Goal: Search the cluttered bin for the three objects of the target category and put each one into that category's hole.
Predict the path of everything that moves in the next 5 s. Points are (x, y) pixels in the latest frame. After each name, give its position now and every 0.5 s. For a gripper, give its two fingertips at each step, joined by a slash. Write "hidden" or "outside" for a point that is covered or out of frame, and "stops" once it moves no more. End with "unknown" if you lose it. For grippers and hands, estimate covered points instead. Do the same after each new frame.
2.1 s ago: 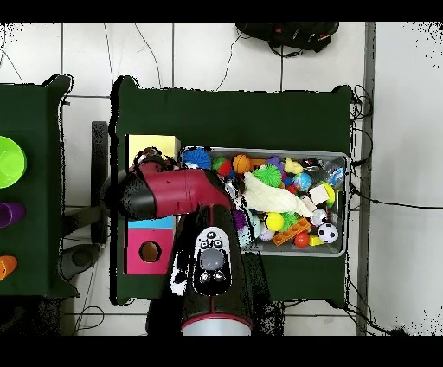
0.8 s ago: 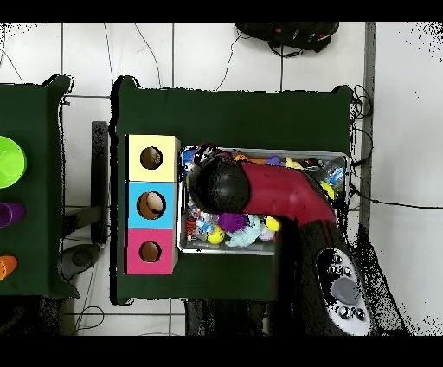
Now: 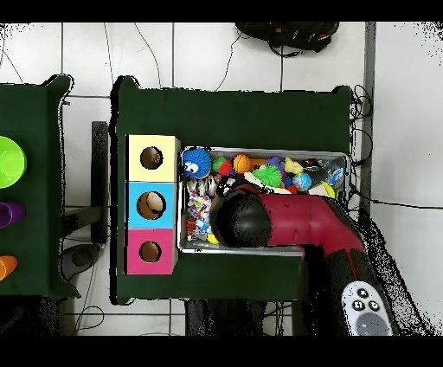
gripper: (237, 179)/(252, 184) (203, 189)/(217, 189) (197, 200)/(211, 199) (200, 207)/(214, 206) (196, 207)/(209, 207) (190, 204)/(203, 203) (197, 202)/(204, 202) (204, 201)/(204, 201) (204, 195)/(204, 195) (209, 184)/(209, 184) (206, 176)/(206, 176)

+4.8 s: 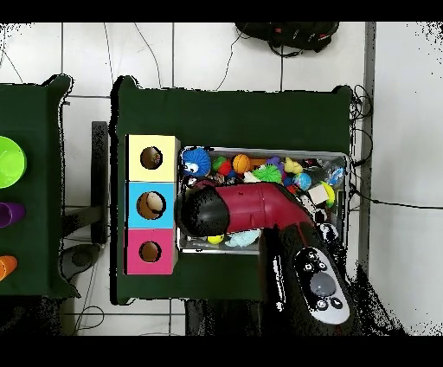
multicolored spotted plush toy: hidden hidden hidden hidden hidden hidden (199, 206) (202, 209) (203, 211) (204, 211) (208, 210)
gripper: (208, 181)/(208, 181) (204, 168)/(204, 168) (193, 163)/(207, 166) (198, 164)/(212, 167) (207, 170)/(221, 173) (203, 181)/(217, 182) (195, 186)/(209, 185) (199, 196)/(212, 195) (205, 198)/(214, 197) (211, 196)/(211, 196) (218, 193)/(218, 193)

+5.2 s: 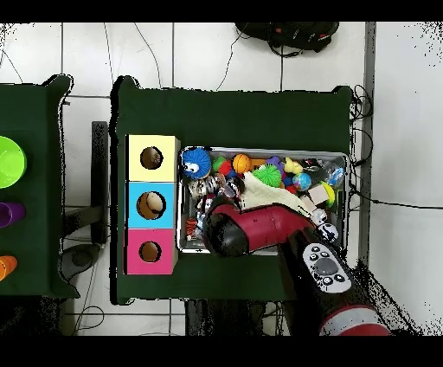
gripper: (221, 193)/(221, 193) (213, 190)/(213, 190) (198, 171)/(198, 171) (174, 156)/(174, 156) (161, 159)/(161, 159) (161, 163)/(161, 163) (160, 163)/(160, 163) (147, 152)/(147, 152) (140, 143)/(140, 143) (143, 141)/(143, 141) (154, 137)/(154, 137)

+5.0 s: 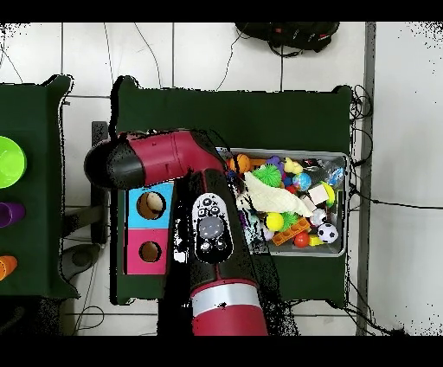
gripper: (155, 137)/(155, 137) (163, 134)/(164, 134) (156, 134)/(171, 136) (155, 138)/(171, 140) (153, 140)/(163, 141) (153, 143)/(153, 143) (157, 148)/(157, 148) (160, 149)/(160, 149) stops

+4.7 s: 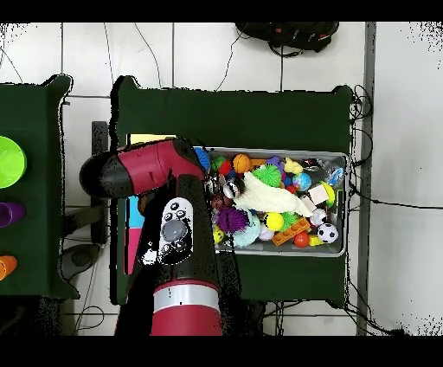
gripper: (161, 147)/(161, 147) (162, 147)/(162, 147) (162, 149)/(162, 149) (164, 150)/(164, 150) (163, 150)/(163, 150) (162, 159)/(162, 159) (160, 168)/(160, 168) (157, 159)/(157, 159) (154, 154)/(154, 154) (155, 158)/(155, 158) (153, 162)/(153, 162)

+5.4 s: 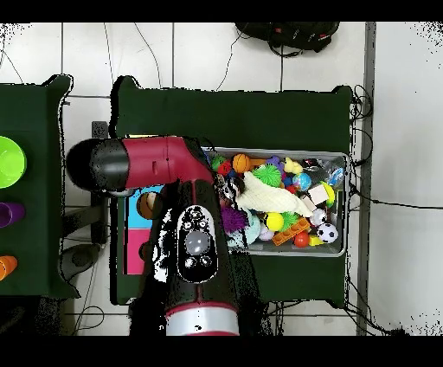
gripper: (144, 167)/(144, 167) (138, 151)/(138, 151) (213, 129)/(213, 129) (251, 139)/(251, 139) (236, 142)/(236, 142) (225, 141)/(225, 141) (224, 150)/(224, 150) (224, 164)/(224, 164) (234, 187)/(234, 187) (236, 196)/(236, 196) (230, 193)/(230, 193)

